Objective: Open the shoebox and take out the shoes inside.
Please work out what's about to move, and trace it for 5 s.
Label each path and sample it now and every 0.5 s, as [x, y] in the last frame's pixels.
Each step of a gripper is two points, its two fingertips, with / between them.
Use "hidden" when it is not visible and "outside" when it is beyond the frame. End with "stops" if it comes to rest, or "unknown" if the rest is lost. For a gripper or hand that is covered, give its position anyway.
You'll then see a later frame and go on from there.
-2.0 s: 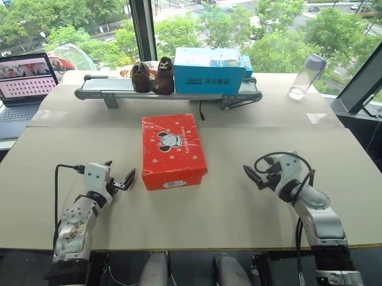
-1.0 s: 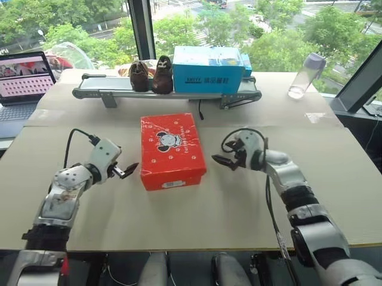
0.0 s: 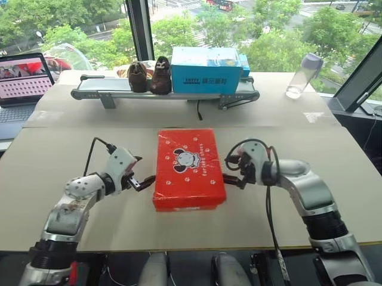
red shoebox with hinged lid: [188, 170] [188, 170] [188, 170] [183, 162] [149, 159] [154, 172] stops
left gripper: [157, 176]/[143, 158] [138, 159]/[125, 133] [125, 165]/[117, 138] [95, 172]/[81, 146] [67, 164]/[50, 129] [87, 162]/[73, 123] [123, 168]/[115, 139] stops
right gripper: [218, 176]/[224, 159] [235, 173]/[244, 157] [221, 176]/[222, 173] [204, 138]/[204, 134] [113, 140]/[116, 137] [130, 139]/[134, 137] [168, 151]/[171, 146] [172, 158]/[181, 153] [168, 157]/[181, 152] [169, 156]/[182, 151] [169, 155]/[183, 149]

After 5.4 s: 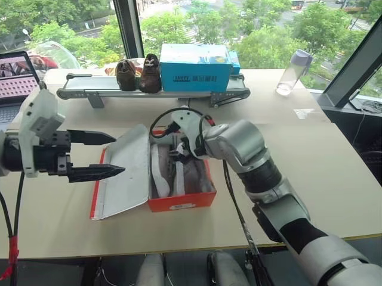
red shoebox with hinged lid: [155, 172] [162, 180] [167, 186] stops
grey shoe with white sole: [187, 169] [193, 167] [195, 164] [204, 114] [299, 138] [300, 155] [293, 159] stops
grey shoe with white sole: [163, 170] [170, 174] [175, 176] stops
left gripper: [125, 169]/[116, 140] [125, 168]/[117, 138] [127, 166]/[118, 137] [136, 163]/[130, 134] [145, 161]/[141, 133] [144, 161]/[140, 133] [138, 162]/[134, 133] [136, 164]/[131, 135] [134, 163]/[130, 134] [132, 166]/[126, 136] [130, 164]/[124, 136]
right gripper: [169, 154]/[183, 147] [174, 154]/[184, 147] [177, 150]/[183, 143] [199, 85]/[206, 80] [281, 121]/[286, 115] [264, 136]/[278, 128] [211, 147]/[221, 142] [189, 178]/[195, 173] [189, 191]/[203, 175] [177, 189]/[190, 172] [175, 188]/[188, 170]

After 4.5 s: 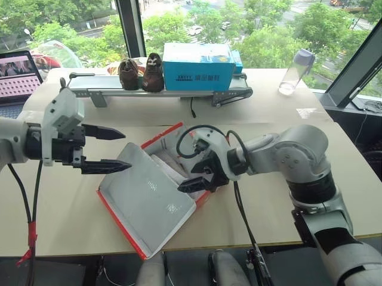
red shoebox with hinged lid: [166, 184] [166, 184] [166, 184] [166, 184] [166, 184] [166, 184] [163, 185] [163, 182] [164, 177] stops
grey shoe with white sole: [296, 160] [296, 160] [296, 160] [296, 160] [296, 160] [296, 160] [296, 160] [296, 160] [296, 160] [300, 158] [309, 155]
grey shoe with white sole: [175, 175] [175, 175] [175, 175] [175, 175] [175, 175] [175, 175] [173, 176] [176, 172] [243, 129] [279, 130] [279, 150]
left gripper: [132, 166]/[126, 136] [130, 164]/[124, 136] [131, 164]/[124, 135] [131, 163]/[124, 133] [131, 162]/[124, 133] [131, 163]/[124, 133] [130, 163]/[124, 133] [132, 163]/[126, 133] [145, 162]/[142, 134] [154, 162]/[154, 134] [156, 164]/[155, 136]
right gripper: [177, 189]/[190, 172] [175, 188]/[188, 170] [178, 175]/[193, 160] [176, 182]/[190, 166] [175, 183]/[189, 167] [177, 184]/[190, 169] [177, 186]/[186, 172] [181, 176]/[188, 167] [246, 134]/[252, 130] [281, 140]/[287, 135] [281, 166]/[287, 157]

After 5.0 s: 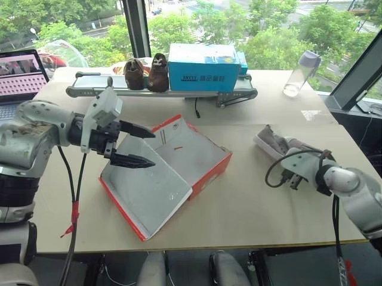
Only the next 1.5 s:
grey shoe with white sole: [309, 155] [308, 155] [306, 156] [300, 157]
grey shoe with white sole: [279, 150] [271, 153] [273, 155] [266, 154]
left gripper: [156, 164]/[155, 136] [153, 161]/[148, 134] [150, 152]/[132, 136] [121, 159]/[90, 158]
right gripper: [281, 166]/[287, 157] [263, 164]/[276, 154] [249, 149]/[272, 141] [256, 184]/[282, 180]

